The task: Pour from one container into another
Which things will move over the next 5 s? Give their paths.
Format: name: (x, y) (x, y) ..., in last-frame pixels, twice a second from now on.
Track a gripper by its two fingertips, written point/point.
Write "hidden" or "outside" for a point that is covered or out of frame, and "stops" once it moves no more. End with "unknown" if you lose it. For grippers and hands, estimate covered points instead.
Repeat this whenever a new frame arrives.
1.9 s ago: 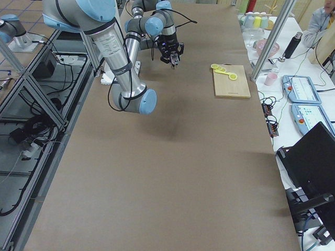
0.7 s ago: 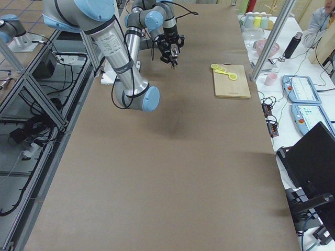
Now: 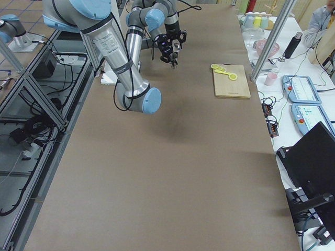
small clear glass cup: (176, 46) (180, 50) (183, 53) (186, 57) (187, 62) hidden hidden hidden hidden hidden hidden
steel jigger: (173, 61) hidden hidden hidden hidden hidden hidden (193, 31) stops
robot's left gripper: (177, 65)/(175, 66) (179, 62)/(177, 64) (183, 59)/(180, 60) (187, 52)/(185, 54) (188, 45)/(186, 47) (192, 40)/(190, 41) (192, 38)/(191, 40) (195, 37)/(193, 38) (199, 30)/(198, 32) (198, 26)/(197, 28) (197, 27)/(197, 28)
robot's right gripper: (173, 50)/(181, 49) (180, 49)/(187, 47) (182, 53)/(190, 52) (183, 58)/(191, 58) (185, 65)/(193, 65) (190, 78)/(198, 79) (192, 96)/(200, 97) (192, 111)/(200, 113) (191, 124)/(199, 126) (193, 125)/(201, 127) (193, 121)/(201, 123)

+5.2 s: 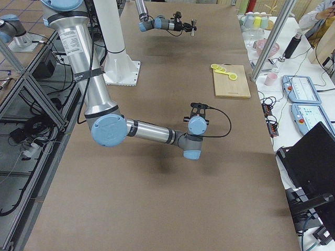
steel jigger: (193, 28) (193, 30) (194, 32) (194, 34) (194, 36) (194, 36) (194, 37) (195, 38) (194, 39) stops
robot's left gripper: (196, 29)/(197, 30) (196, 30)/(197, 31) (196, 31)/(196, 32) (197, 35)/(197, 37) (197, 36)/(198, 37) (197, 36)/(198, 37) (197, 38)/(198, 39) (198, 39)/(198, 40) stops
robot's right gripper: (192, 119)/(200, 120) (192, 115)/(200, 116) (193, 112)/(200, 113) (193, 110)/(200, 110) (192, 109)/(199, 109) (193, 108)/(200, 109) (193, 108)/(200, 109) (191, 108)/(202, 109) (191, 108)/(202, 109) (192, 109)/(203, 110) (194, 109)/(205, 110)

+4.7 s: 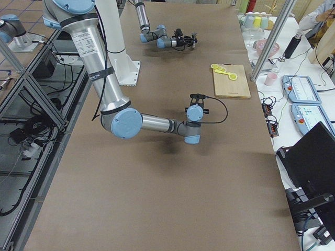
robot's left gripper: (197, 40)/(197, 42) (196, 40)/(197, 42) (195, 40)/(197, 43) (193, 39)/(196, 44) (190, 38)/(193, 44) (186, 32)/(187, 38) (185, 26)/(186, 32) (186, 24)/(187, 31) (196, 21)/(195, 29) (208, 22)/(206, 28) (211, 19)/(210, 24)
robot's right gripper: (193, 109)/(204, 110) (194, 108)/(206, 109) (199, 103)/(212, 105) (201, 101)/(215, 103) (205, 102)/(219, 105) (210, 106)/(224, 112) (213, 113)/(225, 122) (214, 124)/(222, 136) (213, 135)/(220, 149) (215, 145)/(221, 160) (214, 154)/(216, 171)

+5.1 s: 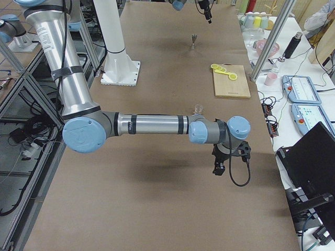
robot's left gripper: (211, 18)/(211, 23) (208, 8)/(211, 11) (201, 4)/(205, 8) (194, 0)/(196, 4) outside/(190, 2) outside stops
robot's right gripper: (212, 156)/(213, 173) (185, 159)/(184, 177) (179, 165)/(177, 183) (179, 166)/(177, 184) (178, 166)/(176, 185) (178, 166)/(176, 185) stops

